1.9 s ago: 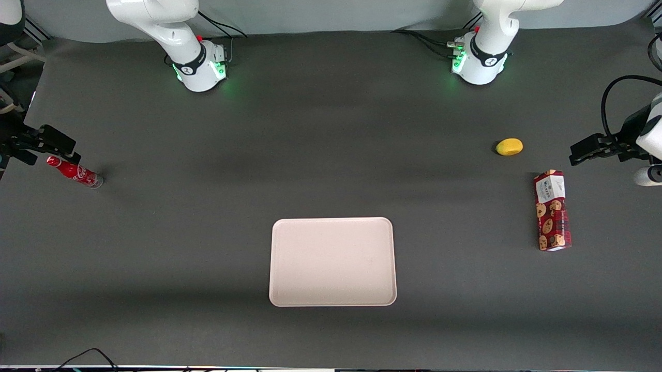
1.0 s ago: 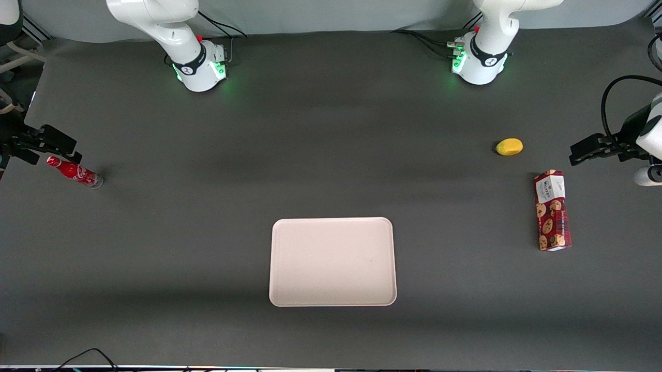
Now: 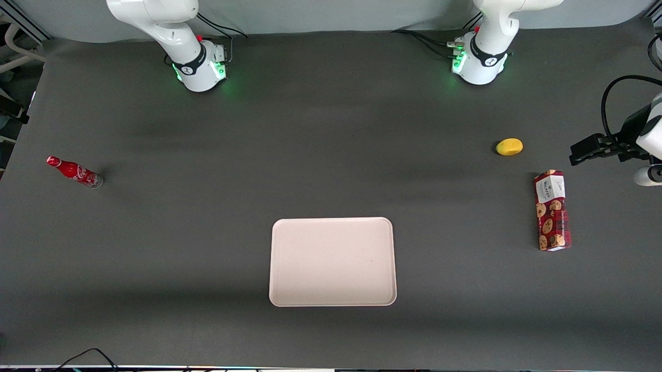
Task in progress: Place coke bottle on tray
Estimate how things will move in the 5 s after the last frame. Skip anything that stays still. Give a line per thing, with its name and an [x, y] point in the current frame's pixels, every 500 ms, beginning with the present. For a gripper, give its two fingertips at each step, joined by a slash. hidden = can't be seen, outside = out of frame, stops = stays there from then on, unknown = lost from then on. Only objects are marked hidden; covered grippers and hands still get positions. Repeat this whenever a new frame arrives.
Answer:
red coke bottle: [77, 173] [77, 173] [77, 173] [77, 173] [77, 173] [76, 173] [76, 173] [76, 174] [53, 174] [40, 172] [99, 177]
gripper: outside/[28, 122] [5, 123]/[35, 124] [18, 134]/[47, 137] [29, 150]/[57, 153] [39, 162]/[66, 165] [42, 164]/[69, 168] [54, 167]/[64, 168] [54, 167]/[63, 168] [22, 165]/[31, 167] outside/[9, 162] [65, 168]/[75, 172]

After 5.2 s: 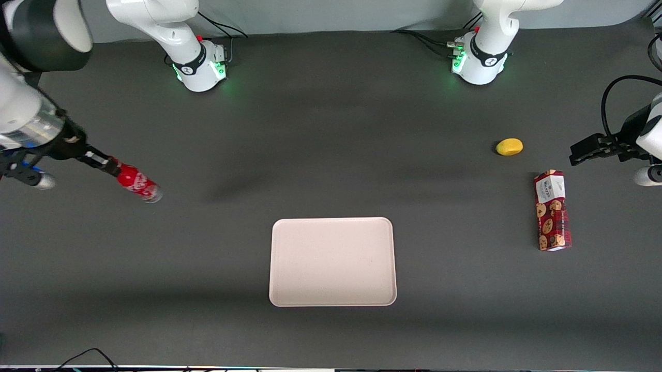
red coke bottle: [136, 181] [199, 187] [231, 209] [263, 231] [277, 244] [281, 251] [284, 256] stops
gripper: [105, 169]/[115, 174] [177, 173]/[185, 180] [231, 198]/[238, 206] [257, 224]/[263, 232] [264, 238]/[270, 246] [268, 245]/[274, 252] [266, 242]/[277, 257] [261, 237]/[279, 260] [258, 239]/[277, 262] [188, 218]/[220, 234] [84, 179]/[122, 185]

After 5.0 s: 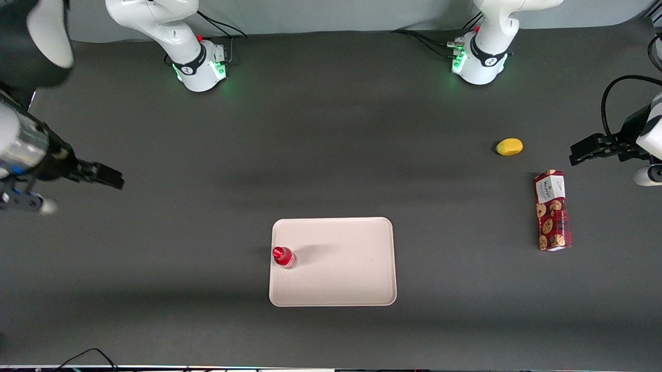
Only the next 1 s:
gripper: [84, 179]/[122, 185] [68, 133]/[104, 136] [58, 133]/[93, 136]

